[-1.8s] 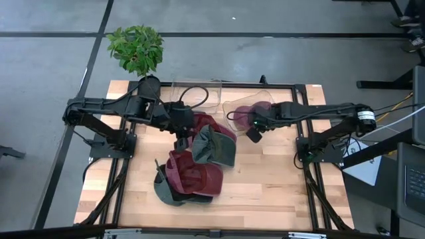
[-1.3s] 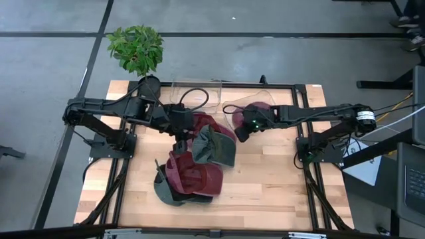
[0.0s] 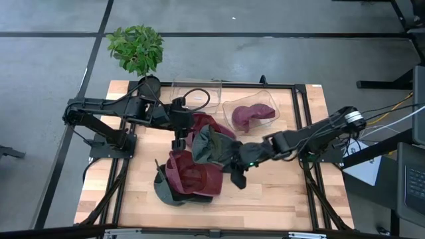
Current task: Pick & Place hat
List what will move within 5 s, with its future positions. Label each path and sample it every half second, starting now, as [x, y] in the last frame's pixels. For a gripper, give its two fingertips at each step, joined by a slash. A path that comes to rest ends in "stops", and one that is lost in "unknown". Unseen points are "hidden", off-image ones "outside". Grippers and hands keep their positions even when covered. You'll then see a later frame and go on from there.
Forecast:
gray-green baseball cap: [213, 147] [213, 147] [213, 146] [210, 143] [208, 141] [211, 122] [210, 120] [208, 125] [206, 126] [194, 134] [201, 119]
robot's left gripper: [196, 123]/[196, 130] [196, 123]/[196, 130] [195, 123]/[196, 130] [195, 123]/[195, 130] [196, 111]/[196, 118] [184, 106]/[184, 114] [184, 113]/[182, 121] [198, 119]/[195, 131] [196, 127]/[194, 134] [192, 136]/[192, 138] [203, 117]/[203, 118]
robot's right gripper: [221, 171]/[221, 171] [216, 173]/[216, 171] [218, 165]/[220, 155] [219, 166]/[220, 158] [220, 156]/[220, 156] [228, 131]/[228, 130] [230, 132]/[230, 131] [230, 132]/[230, 132] [231, 131]/[231, 130] [234, 124]/[234, 120] [244, 127]/[245, 119]

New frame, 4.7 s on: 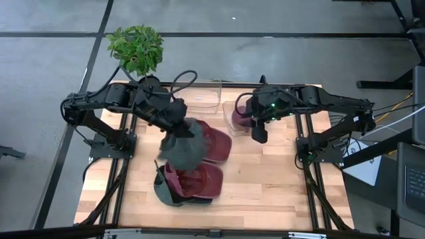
gray-green baseball cap: [182, 145] [214, 101] [201, 82] [197, 85] [196, 86] [196, 87] [197, 89] [197, 91] [197, 93] stops
robot's left gripper: [194, 134]/[194, 135] [209, 99]/[210, 100] [203, 68]/[204, 68] [196, 74]/[197, 73] [198, 74]/[198, 73] [192, 71]/[192, 71] [196, 77]/[196, 76] [195, 85]/[196, 83] [193, 92]/[198, 90] [192, 86]/[200, 87] [203, 110]/[207, 118]

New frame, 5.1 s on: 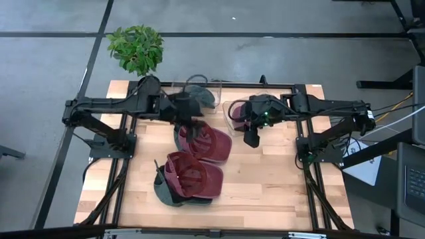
maroon baseball cap: [193, 176] [193, 176] [193, 176] [193, 176] [193, 176] [194, 176] [193, 176] [188, 174] [184, 166] [191, 159] [200, 133]
robot's left gripper: [204, 118]/[206, 126] [189, 153]/[186, 161] [176, 168]/[170, 175] [178, 173]/[172, 179] [179, 180]/[173, 184] [177, 181]/[177, 181] [178, 177]/[178, 177] [185, 163]/[185, 164] [182, 157]/[182, 157] [193, 146]/[193, 146] [205, 119]/[205, 119]
robot's right gripper: [235, 130]/[236, 123] [227, 145]/[228, 138] [228, 158]/[230, 152] [229, 163]/[231, 158] [229, 162]/[231, 157] [228, 162]/[231, 156] [229, 165]/[231, 160] [222, 161]/[225, 156] [216, 151]/[217, 144] [216, 145]/[217, 136] [216, 140]/[216, 131]

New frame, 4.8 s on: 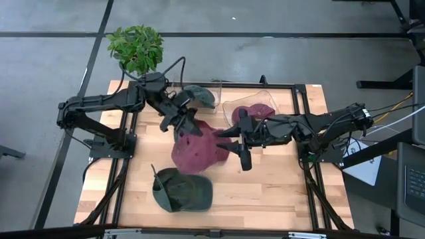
maroon baseball cap: [197, 151] [205, 106] [202, 100] [203, 85] [201, 89] [206, 94] [226, 105] [225, 105] [218, 102] [214, 102] [211, 103]
robot's left gripper: [203, 134]/[203, 134] [205, 86]/[205, 86] [203, 75]/[203, 75] [201, 65]/[201, 65] [200, 62]/[200, 63] [202, 69]/[202, 69] [198, 76]/[199, 81] [214, 91]/[216, 96] [226, 103]/[229, 109] [217, 100]/[221, 106] [216, 99]/[220, 105]
robot's right gripper: [216, 145]/[216, 136] [216, 128]/[218, 119] [217, 108]/[222, 97] [215, 96]/[223, 87] [215, 90]/[219, 84] [217, 91]/[217, 90] [237, 98]/[238, 97] [234, 96]/[235, 95] [224, 93]/[224, 92] [224, 94]/[225, 93] [217, 97]/[217, 96]

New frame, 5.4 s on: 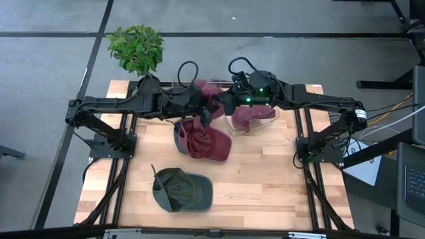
maroon baseball cap: [209, 104] [207, 110] [203, 119] [201, 122] [203, 127] [205, 132] [205, 133] [206, 129] [205, 129] [197, 116] [199, 113]
robot's left gripper: [214, 102]/[219, 107] [217, 108]/[218, 109] [207, 119]/[207, 119] [202, 118]/[202, 118] [204, 123]/[204, 123] [204, 125]/[204, 125] [200, 126]/[200, 127] [196, 125]/[196, 126] [195, 123]/[194, 123] [197, 106]/[197, 107] [204, 100]/[204, 100]
robot's right gripper: [212, 96]/[213, 96] [212, 99]/[213, 98] [218, 104]/[219, 102] [226, 105]/[226, 100] [216, 114]/[214, 99] [212, 113]/[210, 104] [216, 114]/[216, 113] [219, 112]/[219, 112] [220, 115]/[219, 113] [226, 109]/[224, 99] [209, 111]/[210, 100]

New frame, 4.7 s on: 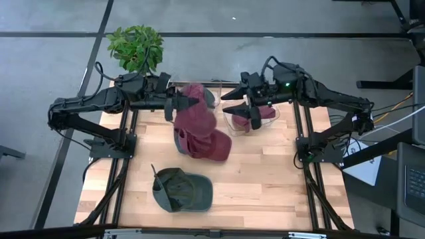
maroon baseball cap: [195, 111] [202, 114] [203, 108] [209, 117] [222, 138] stops
robot's left gripper: [199, 100]/[199, 100] [207, 100]/[207, 100] [208, 100]/[208, 100] [204, 101]/[204, 105] [205, 107]/[204, 118] [202, 109]/[201, 120] [206, 116]/[204, 126] [208, 113]/[207, 121] [208, 111]/[208, 111] [203, 103]/[203, 104] [197, 106]/[196, 115]
robot's right gripper: [222, 109]/[220, 98] [205, 111]/[207, 97] [205, 100]/[207, 94] [209, 108]/[209, 107] [219, 130]/[219, 129] stops

